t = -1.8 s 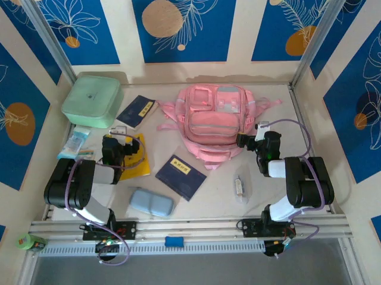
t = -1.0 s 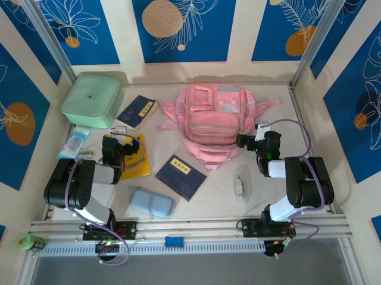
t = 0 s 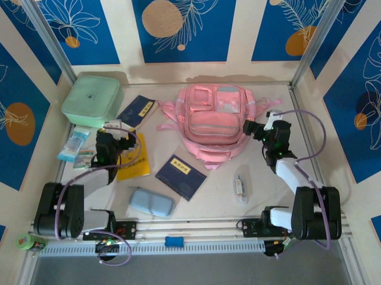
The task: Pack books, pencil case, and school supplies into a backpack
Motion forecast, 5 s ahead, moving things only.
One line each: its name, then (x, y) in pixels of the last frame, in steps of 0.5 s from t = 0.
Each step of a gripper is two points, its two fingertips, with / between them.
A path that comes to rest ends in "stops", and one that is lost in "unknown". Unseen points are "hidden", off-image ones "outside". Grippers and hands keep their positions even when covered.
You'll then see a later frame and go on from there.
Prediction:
pink backpack: (215, 123) (215, 123) (215, 123) (209, 122) (203, 122) (203, 121) (209, 119) (215, 118) (219, 120) (224, 122) (224, 123)
left gripper: (135, 137)/(135, 141) (130, 133)/(131, 137) (149, 143)/(149, 147) (163, 144)/(163, 147) (177, 144)/(177, 148) (197, 152)/(197, 155) (201, 150)/(201, 153) (205, 147)/(205, 150) (211, 146)/(211, 150) (218, 146)/(218, 150) (234, 162)/(230, 169)
right gripper: (243, 126)/(243, 131) (247, 132)/(250, 139) (232, 142)/(246, 158) (222, 142)/(234, 155) (211, 141)/(222, 153) (236, 126)/(248, 140) (243, 126)/(250, 134) (248, 127)/(249, 130) (247, 135)/(249, 138) (247, 143)/(248, 147) (247, 144)/(248, 148)

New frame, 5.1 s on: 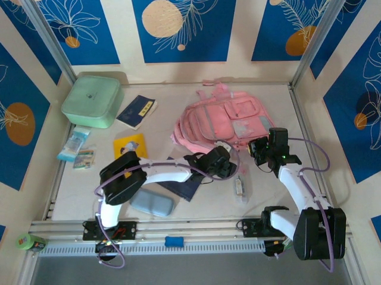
pink backpack: (224, 123) (224, 123) (224, 122) (225, 121) (226, 121) (223, 119) (222, 118) (224, 118) (218, 119) (213, 120) (214, 120)
left gripper: (237, 166)/(233, 173) (244, 160)/(240, 166) (238, 159)/(235, 164) (232, 158)/(230, 161) (229, 157)/(227, 160) (218, 152)/(216, 154) (214, 150)/(213, 153) (209, 151)/(208, 153) (201, 151)/(200, 154) stops
right gripper: (247, 144)/(248, 148) (247, 144)/(248, 148) (248, 142)/(250, 146) (250, 141)/(251, 145) (251, 139)/(252, 143) (252, 125)/(255, 138) (236, 130)/(239, 144) (227, 138)/(230, 146) (232, 131)/(237, 138) (218, 138)/(224, 151) (211, 148)/(215, 155)

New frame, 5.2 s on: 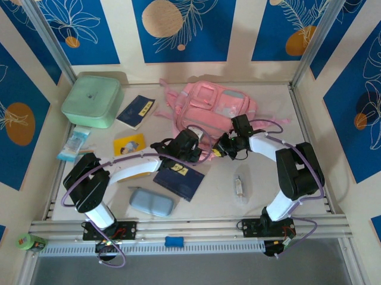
left gripper: (199, 150)/(198, 153) (193, 151)/(192, 153) (192, 150)/(190, 152) (188, 147)/(187, 149) (180, 139)/(180, 141) (177, 125)/(177, 127) (173, 124)/(171, 131) (143, 149)/(140, 158) (131, 163)/(128, 169) (135, 162)/(132, 168) (136, 163)/(132, 169)
right gripper: (212, 150)/(214, 153) (220, 146)/(225, 152) (212, 143)/(220, 155) (210, 143)/(216, 153) (220, 143)/(221, 147) (219, 142)/(221, 145) (219, 138)/(225, 148) (188, 146)/(200, 154) (166, 152)/(176, 157) (158, 149)/(168, 154) (150, 147)/(161, 152)

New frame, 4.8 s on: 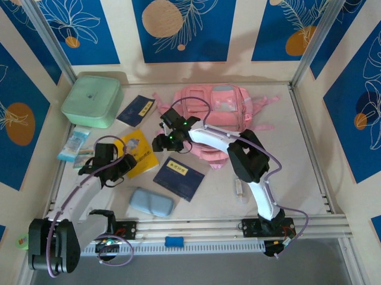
yellow book: (135, 153) (135, 153) (135, 153) (135, 153) (136, 154) (136, 154) (136, 153) (136, 152) (140, 147) (153, 129) (159, 126)
left gripper: (135, 162)/(132, 168) (136, 164)/(133, 170) (137, 166)/(134, 170) (136, 166)/(133, 170) (136, 166)/(133, 170) (136, 166)/(133, 170) (136, 166)/(133, 170) (136, 165)/(133, 170) (135, 159)/(133, 165) (134, 135)/(132, 146) (143, 123)/(136, 143)
right gripper: (153, 146)/(163, 151) (146, 149)/(158, 154) (141, 152)/(155, 156) (141, 151)/(155, 155) (143, 153)/(156, 156) (141, 154)/(155, 157) (143, 154)/(150, 156) (144, 152)/(147, 155) (146, 147)/(149, 149) (160, 129)/(162, 132) (168, 128)/(170, 131)

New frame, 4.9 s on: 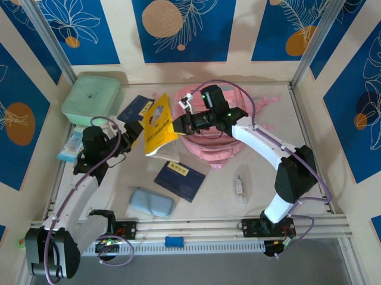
yellow book: (160, 127) (155, 122) (156, 122) (159, 122) (164, 122) (164, 123) (195, 120) (226, 120) (252, 130) (257, 132) (261, 137)
left gripper: (142, 123)/(135, 144) (146, 119)/(140, 138) (148, 122)/(144, 132) (151, 123)/(148, 129) (157, 122)/(154, 128) (158, 123)/(154, 130) (171, 126)/(168, 134) (192, 131)/(188, 139) (218, 140)/(213, 146) (216, 138)/(213, 142) (216, 128)/(214, 131)
right gripper: (168, 128)/(170, 131) (168, 128)/(170, 131) (167, 129)/(180, 136) (169, 129)/(185, 139) (167, 129)/(185, 142) (173, 126)/(177, 130) (202, 126)/(205, 129) (230, 129)/(232, 132) (251, 138)/(254, 141) (255, 141)/(257, 144) (259, 145)/(261, 148)

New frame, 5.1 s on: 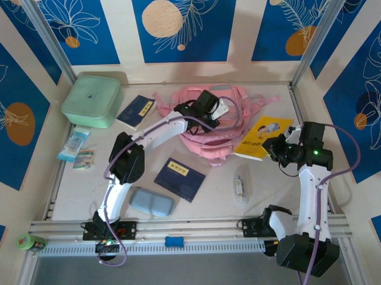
yellow book: (263, 138) (241, 142) (221, 128) (213, 120) (213, 118) (213, 117) hidden hidden hidden hidden hidden
left gripper: (216, 125)/(214, 128) (217, 110)/(215, 113) (216, 109)/(214, 112) (213, 106)/(211, 109) (211, 105)/(209, 108) (210, 105)/(208, 108) (201, 114)/(198, 119) (186, 131)/(183, 139) (176, 148)/(173, 156) (169, 166)/(165, 173) (173, 167)/(170, 173)
right gripper: (260, 145)/(262, 148) (245, 149)/(247, 152) (224, 132)/(227, 135) (215, 125)/(224, 132) (218, 126)/(225, 133) (220, 127)/(226, 133) (218, 138)/(224, 144) (212, 156)/(221, 163) (204, 165)/(216, 171) (196, 169)/(209, 173) (193, 171)/(207, 174)

